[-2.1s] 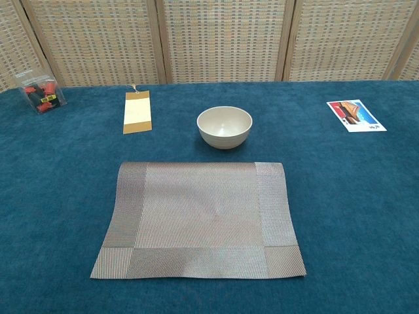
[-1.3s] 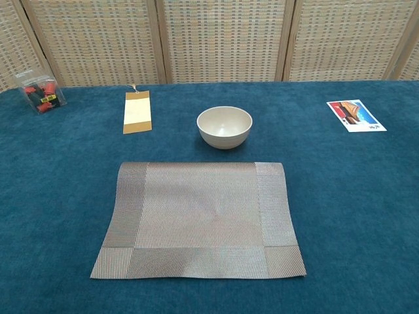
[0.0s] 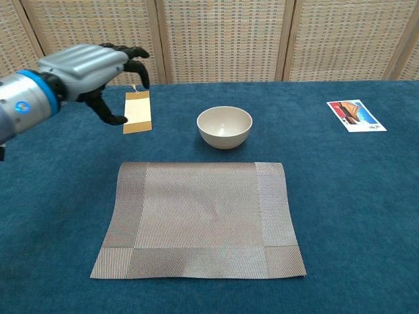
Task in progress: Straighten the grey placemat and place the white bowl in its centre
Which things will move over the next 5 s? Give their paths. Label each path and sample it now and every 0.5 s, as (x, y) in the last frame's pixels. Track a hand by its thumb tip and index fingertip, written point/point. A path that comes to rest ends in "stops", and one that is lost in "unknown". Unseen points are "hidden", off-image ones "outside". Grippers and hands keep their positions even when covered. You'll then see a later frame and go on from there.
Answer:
white bowl: (225, 128) (225, 128) (227, 127) (219, 118) (180, 100) (97, 98) (52, 121) (49, 131) (45, 135) stops
left robot hand: (125, 120)/(147, 87) (183, 132)/(198, 110) (202, 145)/(214, 130) (199, 136)/(205, 128) (160, 118)/(166, 110) (80, 118)/(84, 109) (35, 139)/(39, 130) (21, 160)/(44, 118) (28, 160)/(60, 105) (68, 201)/(111, 140) (90, 252)/(143, 188)

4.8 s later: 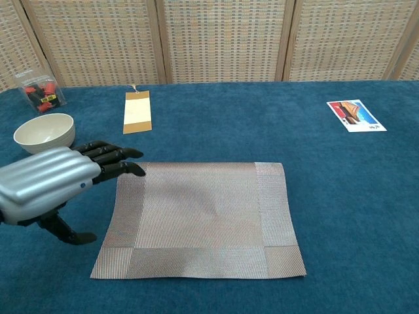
grey woven placemat: (200, 220) (200, 220) (200, 220) (202, 219) (203, 218) (202, 218) (200, 218) (200, 217) (198, 205) (199, 184) (204, 193)
left robot hand: (94, 237)/(144, 174) (84, 273)/(142, 208) (85, 282)/(143, 218) (106, 270)/(150, 227) (113, 261)/(146, 234) (105, 261)/(125, 245) (103, 254)/(107, 253) (107, 217)/(112, 215) (120, 122)/(124, 118) (126, 77)/(132, 65) (111, 87)/(122, 46)

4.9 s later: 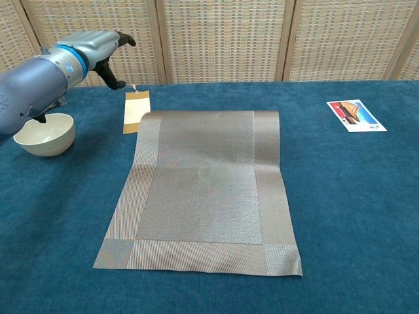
left robot hand: (124, 84)/(134, 44) (60, 100)/(73, 52) outside outside outside outside outside outside outside outside outside
right robot hand: outside outside outside outside (418, 265)/(358, 183) (360, 277)/(306, 193) (320, 284)/(273, 204) (299, 284)/(261, 213) (282, 269)/(257, 217) (281, 252)/(261, 218) (287, 251)/(276, 229)

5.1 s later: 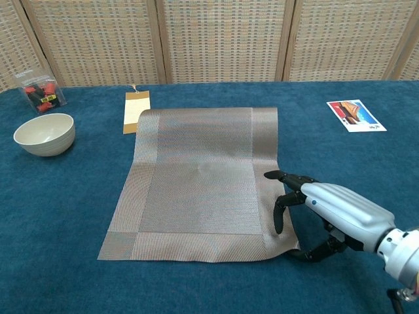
grey woven placemat: (203, 185) (202, 184) (204, 185) (239, 189) (309, 191) (339, 180) (337, 184) stops
left robot hand: outside outside outside outside outside outside outside outside (59, 125)/(87, 56) (150, 148)/(183, 94) (178, 160)/(211, 112)
right robot hand: (288, 251)/(279, 232) (285, 246)/(282, 236) (289, 239)/(289, 232) (342, 208)/(343, 201) outside outside outside outside outside outside outside

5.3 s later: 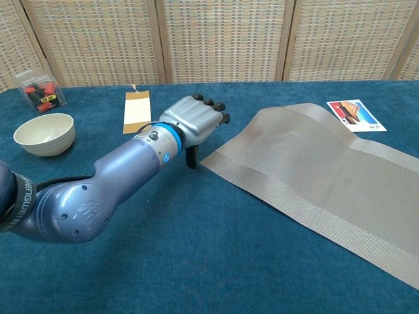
grey woven placemat: (337, 184) (338, 184) (341, 184) (341, 186) (328, 190) (309, 196) (285, 206) (276, 217) (271, 221) (264, 226) (263, 228)
left robot hand: (194, 167)/(227, 122) (203, 166)/(236, 129) (215, 164)/(238, 139) (227, 157)/(235, 148) (210, 154)/(216, 149) (184, 159)/(190, 154) (158, 187)/(167, 181) (149, 220)/(164, 212) (137, 231)/(167, 203) (96, 197)/(139, 140) (42, 146)/(65, 103)

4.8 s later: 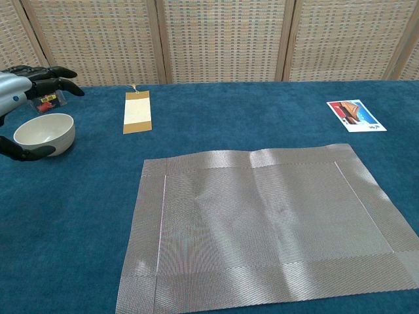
white bowl: (44, 135) (44, 135) (44, 135) (44, 135) (52, 132) (70, 129) (101, 116) (157, 129) (225, 156) (259, 171) (262, 180)
left robot hand: (54, 149)/(83, 94) (24, 141)/(38, 117) (7, 152)/(16, 133) (26, 154)/(34, 139) (43, 152)/(50, 137) (55, 138)/(62, 120) (80, 121)/(88, 105) (138, 107)/(152, 106) (209, 133)/(222, 133) (229, 180)/(247, 163) (186, 192)/(220, 137)

